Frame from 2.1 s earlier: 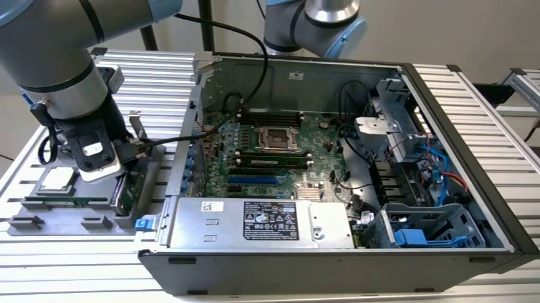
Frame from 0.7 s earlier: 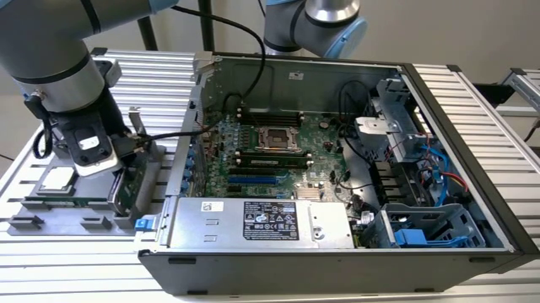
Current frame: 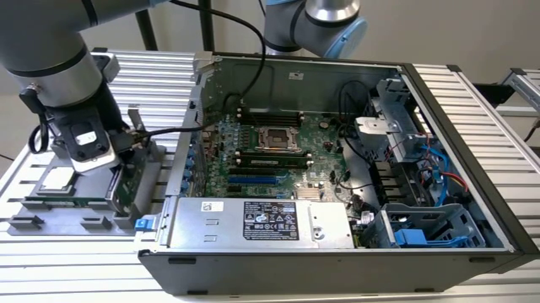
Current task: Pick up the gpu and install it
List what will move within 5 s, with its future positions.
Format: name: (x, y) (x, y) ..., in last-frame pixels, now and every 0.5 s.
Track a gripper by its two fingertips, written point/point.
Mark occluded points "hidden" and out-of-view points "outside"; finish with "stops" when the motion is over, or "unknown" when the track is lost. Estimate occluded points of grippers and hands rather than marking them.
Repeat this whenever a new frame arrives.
green graphics card: (130, 172) (129, 170) (128, 168) (127, 167) (127, 165) (127, 164) (125, 162) (124, 160) (122, 157) stops
gripper: (128, 174)/(128, 174) (127, 172)/(127, 172) (126, 169)/(126, 169) (125, 168)/(125, 168) (125, 167)/(125, 167) (124, 167)/(124, 167) (123, 165)/(123, 165) (122, 162)/(122, 162) (121, 159)/(121, 159) stops

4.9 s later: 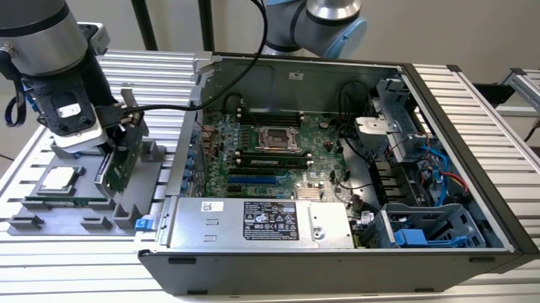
green graphics card: (122, 155) (121, 154) (121, 152) (120, 150) (119, 148) (118, 145) (117, 142) (116, 141) (116, 141) stops
gripper: (120, 157)/(120, 157) (120, 156)/(120, 156) (119, 155)/(119, 155) (118, 153)/(118, 153) (117, 151)/(117, 151) (116, 148)/(116, 148) (114, 146)/(114, 146) stops

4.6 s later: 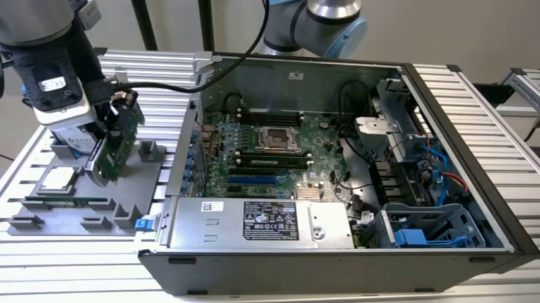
green graphics card: (116, 140) (114, 137) (113, 134) (112, 131) (111, 130) (111, 129) (110, 127) (109, 126) stops
gripper: (113, 144)/(113, 144) (112, 141)/(112, 141) (110, 138)/(110, 138) (109, 136)/(109, 136) (108, 134)/(108, 134) (107, 133)/(107, 133) (107, 132)/(107, 132) stops

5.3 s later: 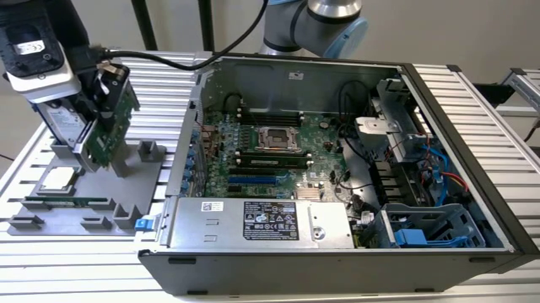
green graphics card: (107, 122) (106, 120) (105, 118) (103, 115) (101, 112) (100, 109) (99, 106) (97, 103) (94, 100) (93, 97) (92, 94)
gripper: (105, 127)/(105, 127) (104, 126)/(104, 126) (102, 123)/(102, 123) (101, 120)/(101, 120) (99, 116)/(99, 116) (97, 113)/(97, 113) (95, 110)/(95, 110) (94, 106)/(94, 106) (92, 103)/(92, 103) (90, 100)/(90, 100) (88, 96)/(88, 96)

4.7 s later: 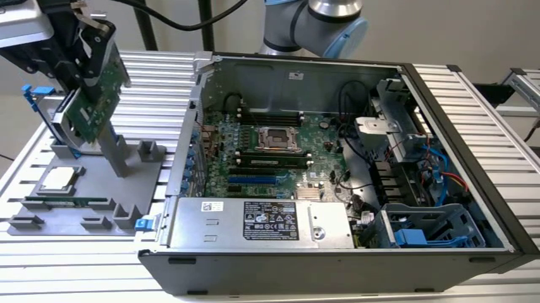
green graphics card: (93, 96) (91, 92) (89, 89) (87, 86) (86, 84) (85, 82) (85, 82) (86, 82) (88, 83) (91, 84) (94, 84)
gripper: (89, 99)/(89, 99) (88, 95)/(88, 95) (86, 92)/(86, 92) (84, 89)/(84, 89) (83, 86)/(83, 86) (82, 86)/(82, 86) (82, 86)/(82, 86) (83, 86)/(83, 86) (85, 86)/(85, 86) (88, 86)/(88, 86) (92, 86)/(92, 86)

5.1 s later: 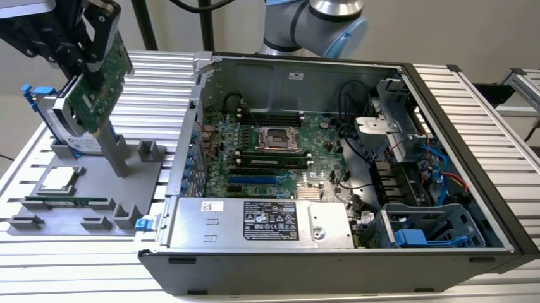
green graphics card: (94, 84) (97, 85) (100, 85) (102, 85) (105, 86) (108, 86) (112, 87) (115, 87) (118, 88) (122, 88) (125, 89)
gripper: (92, 86)/(92, 86) (94, 86)/(94, 86) (95, 86)/(95, 86) (98, 86)/(98, 86) (102, 86)/(102, 86) (106, 86)/(106, 86) (110, 87)/(110, 87) (113, 87)/(113, 87) (116, 87)/(116, 87) (120, 87)/(120, 87) (123, 87)/(123, 87)

